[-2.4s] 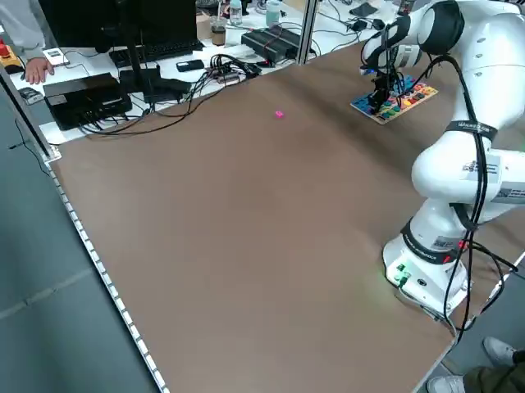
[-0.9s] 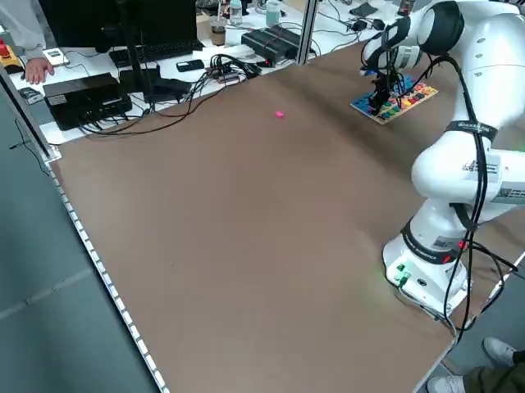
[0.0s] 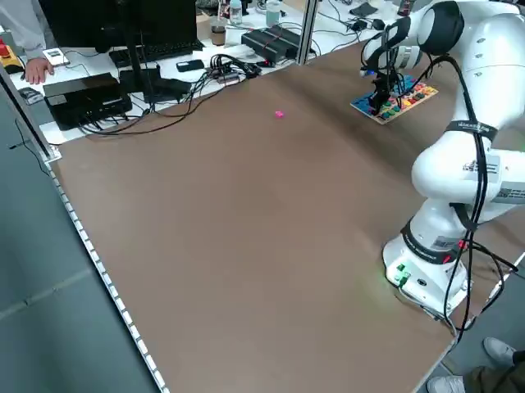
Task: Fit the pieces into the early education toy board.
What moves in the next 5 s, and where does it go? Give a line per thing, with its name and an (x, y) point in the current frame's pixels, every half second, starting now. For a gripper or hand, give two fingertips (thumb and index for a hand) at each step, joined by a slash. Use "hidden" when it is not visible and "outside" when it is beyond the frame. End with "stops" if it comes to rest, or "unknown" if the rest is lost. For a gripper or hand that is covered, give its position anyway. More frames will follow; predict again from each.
black robot gripper: (374, 115)/(378, 112) (374, 115)/(378, 112) (373, 115)/(378, 112) (372, 113)/(376, 111) (365, 106)/(370, 103) (358, 99)/(364, 96) (332, 96)/(342, 92) (301, 94)/(315, 90) (270, 92)/(289, 87) (265, 99)/(284, 94) (267, 108)/(285, 103)

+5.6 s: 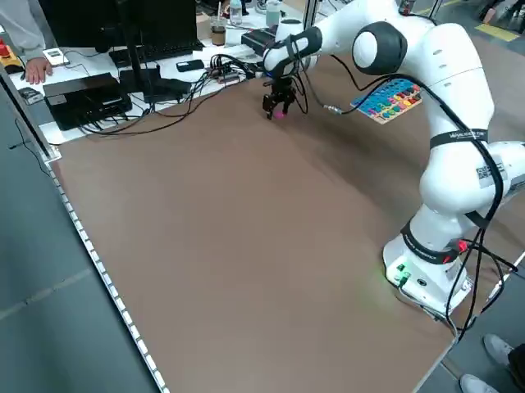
pink puzzle piece: (280, 114) (280, 114) (280, 114) (280, 114) (280, 114) (280, 115) (289, 109) (301, 103) (318, 97) (357, 97) (376, 102)
black robot gripper: (269, 119)/(285, 114) (270, 118)/(284, 114) (272, 118)/(283, 114) (273, 118)/(282, 114) (274, 118)/(282, 114) (275, 117)/(281, 114) (284, 112)/(291, 109) (296, 105)/(302, 102) (313, 99)/(320, 96) (353, 98)/(359, 95) (373, 104)/(378, 101)

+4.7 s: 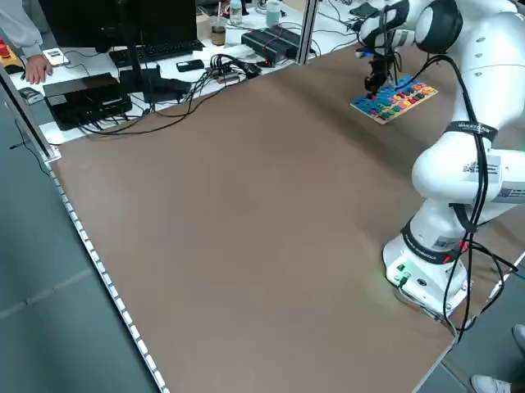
pink puzzle piece: (372, 97) (379, 106) (382, 111) (382, 113) (382, 114) stops
black robot gripper: (369, 98)/(375, 95) (375, 108)/(381, 104) (378, 112)/(383, 109) (378, 114)/(384, 111) (379, 115)/(385, 113) stops

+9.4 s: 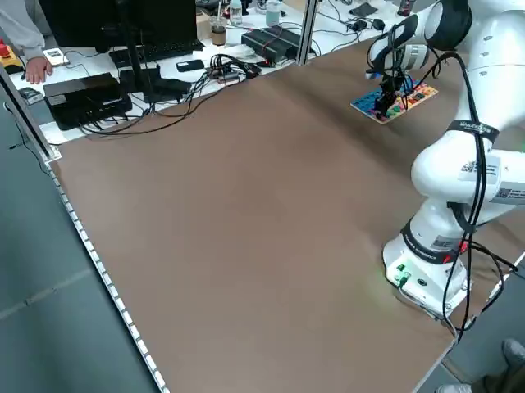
black robot gripper: (378, 118)/(384, 115) (379, 118)/(384, 115) (379, 119)/(385, 115) (379, 119)/(385, 115) (379, 119)/(385, 115) (375, 107)/(381, 103) (372, 95)/(378, 91) (363, 79)/(371, 76) (332, 49)/(346, 45) (301, 20)/(322, 14) (283, 18)/(308, 12)
human hand: (52, 75)/(43, 82) outside outside outside outside outside outside outside outside (57, 62)/(55, 75) (60, 74)/(54, 81)

